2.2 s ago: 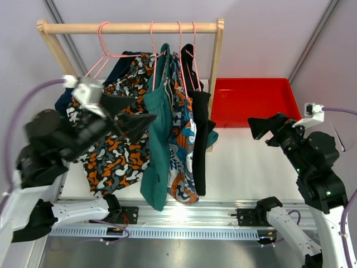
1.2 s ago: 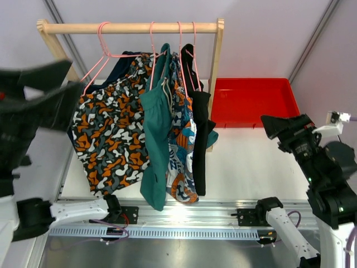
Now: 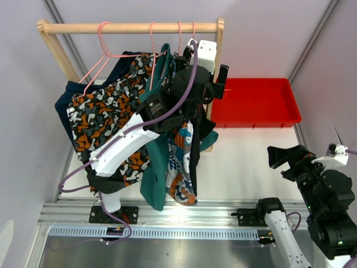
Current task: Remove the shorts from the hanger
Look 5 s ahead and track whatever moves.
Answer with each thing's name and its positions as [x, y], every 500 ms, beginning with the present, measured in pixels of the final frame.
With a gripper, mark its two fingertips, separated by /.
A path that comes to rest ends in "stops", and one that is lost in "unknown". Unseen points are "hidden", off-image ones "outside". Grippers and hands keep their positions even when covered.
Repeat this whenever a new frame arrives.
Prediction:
black shorts: [197, 119] [196, 120] [192, 122] [186, 116] [167, 116] [135, 135] [121, 149] [131, 151] [131, 146] [131, 146] [144, 148]
blue and orange graphic print shorts: [182, 140] [179, 140] [173, 140] [168, 139] [166, 137] [172, 129] [175, 122] [173, 120] [174, 122] [174, 122] [169, 123]
pink wire hanger: [192, 64] [192, 64] [193, 64] [195, 64] [166, 58] [129, 87] [116, 110] [132, 112] [132, 106] [130, 104] [114, 89]
pink wire hanger: [181, 68] [180, 68] [177, 68] [173, 68] [168, 70] stops
robot's left gripper: [193, 72]/[220, 78] [186, 66]/[210, 69] [197, 72]/[209, 73] [190, 65]/[200, 66] [157, 42]/[169, 42] [134, 85]/[145, 88] [91, 97]/[98, 102] [125, 93]/[132, 98] [120, 87]/[127, 92] [119, 88]/[127, 92] [108, 88]/[116, 91]
robot's right gripper: [270, 146]/[288, 155] [271, 151]/[289, 160] [270, 154]/[289, 164] [268, 155]/[287, 165] [267, 152]/[285, 162] [251, 155]/[267, 151] [243, 130]/[253, 117] [219, 102]/[238, 87] [213, 128]/[233, 113] [190, 126]/[204, 112] [225, 105]/[225, 105]

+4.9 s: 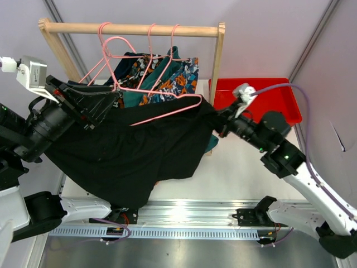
black shorts: [129, 147] [177, 130] [220, 107] [260, 75] [260, 100] stops
blue and orange graphic print shorts: [173, 122] [170, 127] [172, 133] [176, 132] stops
pink wire hanger: [128, 102] [116, 91] [118, 93] [112, 99] [118, 97] [132, 95] [142, 90] [146, 86] [129, 79] [132, 89] [115, 107]
robot's left gripper: [111, 86]/[119, 90] [97, 87]/[97, 87] [123, 92]/[123, 92] [103, 98]/[103, 98] [111, 94]/[111, 94] [118, 93]/[118, 93] [128, 89]/[128, 89] [130, 91]/[130, 91] [116, 100]/[116, 100] [120, 111]/[120, 111] [98, 128]/[98, 128]
robot's right gripper: [204, 113]/[204, 113] [239, 107]/[239, 107] [248, 77]/[248, 77] [322, 8]/[322, 8] [246, 76]/[263, 83] [270, 93]/[270, 93] [157, 134]/[157, 134] [162, 94]/[162, 94] [163, 77]/[163, 77] [175, 83]/[175, 83] [209, 93]/[209, 93]

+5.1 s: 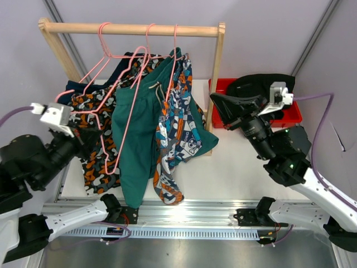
blue and orange graphic print shorts: [176, 132] [176, 132] [176, 132] [176, 132] [176, 132] [176, 132] [176, 132] [176, 132] [176, 131] [176, 122] [155, 126]
pink wire hanger: [113, 109] [131, 105] [161, 81] [173, 62] [172, 67] [170, 73] stops
pink wire hanger: [173, 70] [173, 70] [173, 70] [173, 70] [173, 70] [173, 70] [173, 70] [173, 70] [175, 70] [179, 66] [149, 81]
robot's left gripper: [102, 129]/[102, 129] [124, 119]/[124, 119] [157, 84]/[157, 84] [170, 63]/[170, 63] [164, 70]/[165, 71] [132, 63]/[156, 67] [148, 72]/[168, 79] [160, 78]/[179, 85] [174, 83]/[177, 84] [175, 74]/[175, 74] [138, 99]/[138, 99]
robot's right gripper: [212, 94]/[212, 94] [225, 103]/[225, 103] [243, 110]/[243, 110] [247, 118]/[247, 118] [244, 123]/[244, 123] [232, 124]/[243, 117] [235, 125]/[246, 117] [239, 126]/[250, 119] [243, 129]/[254, 122] [243, 130]/[254, 124] [235, 127]/[249, 116]

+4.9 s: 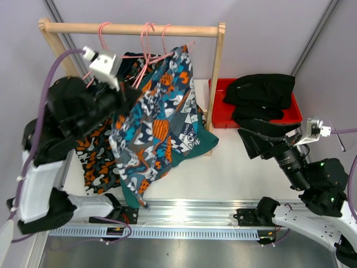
blue and orange graphic print shorts: [156, 123] [148, 153] [164, 151] [181, 148] [194, 146] [201, 146] [206, 151] [206, 165] [246, 145] [279, 89] [260, 95]
pink wire hanger: [150, 77] [148, 118] [157, 118] [166, 118] [173, 117] [174, 110] [172, 93] [171, 75] [163, 97] [170, 97] [182, 80]
robot's left gripper: [141, 90]/[141, 90] [130, 133]/[130, 133] [135, 137]/[135, 137] [142, 134]/[142, 134] [150, 132]/[150, 132] [154, 129]/[154, 129] [151, 120]/[151, 120] [164, 97]/[164, 97] [149, 117]/[149, 117] [159, 115]/[159, 115] [172, 96]/[172, 96]
robot's right gripper: [238, 128]/[251, 119] [209, 119]/[229, 105] [211, 118]/[213, 117] [248, 109]/[248, 109] [266, 106]/[266, 106] [274, 108]/[274, 108] [266, 111]/[266, 111] [229, 126]/[229, 126] [275, 102]/[275, 102] [333, 1]/[333, 1] [254, 80]/[270, 88]

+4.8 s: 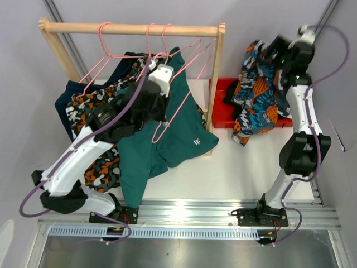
teal drawstring shorts: [159, 128] [159, 128] [159, 128] [159, 128] [159, 128] [159, 128] [159, 128] [159, 124] [154, 126] [150, 144] [150, 161]
pink wire hanger: [176, 88] [194, 63] [204, 61] [186, 65] [196, 67] [190, 72] stops
pink wire hanger: [148, 68] [148, 68] [148, 68] [148, 68] [148, 68] [148, 68] [148, 68] [144, 64] [134, 71] [132, 110] [151, 143]
robot's left gripper: [167, 104]/[167, 104] [182, 76]/[182, 76] [193, 74]/[193, 74] [169, 88]/[190, 96] [116, 80]/[142, 87] [124, 62]/[151, 65] [131, 71]/[153, 74] [142, 74]/[142, 74] [129, 66]/[129, 66] [112, 124]/[112, 124] [144, 156]/[144, 156]
robot's right gripper: [264, 51]/[281, 59] [258, 92]/[275, 98] [255, 117]/[271, 122] [254, 122]/[269, 128] [255, 130]/[270, 135] [258, 138]/[275, 143] [259, 141]/[276, 146] [259, 142]/[276, 146] [259, 142]/[276, 147] [253, 136]/[270, 136] [241, 137]/[255, 131]

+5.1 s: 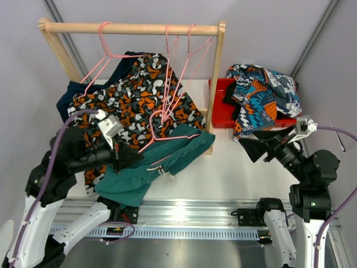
teal drawstring shorts: [151, 164] [157, 153] [158, 148] [157, 150] [158, 149] [180, 145] [176, 172] [230, 113] [258, 86] [257, 91] [257, 92]
pink wire hanger: [156, 146] [158, 128] [157, 117] [154, 118] [151, 116] [144, 99] [124, 90] [114, 103] [120, 101] [141, 82] [164, 68]
robot's left gripper: [144, 154]/[144, 154] [143, 135]/[143, 135] [144, 126]/[144, 126] [140, 128]/[140, 128] [138, 125]/[138, 125] [135, 124]/[135, 124] [121, 107]/[121, 107] [101, 127]/[101, 127] [119, 117]/[119, 117] [140, 87]/[140, 87] [163, 67]/[163, 67]
robot's right gripper: [241, 137]/[254, 131] [236, 136]/[245, 125] [203, 130]/[215, 119] [220, 112]/[238, 104] [212, 109]/[212, 109] [243, 105]/[243, 105] [197, 135]/[197, 135] outside [239, 83]/[254, 90] [251, 115]/[268, 119] [247, 144]/[261, 148]

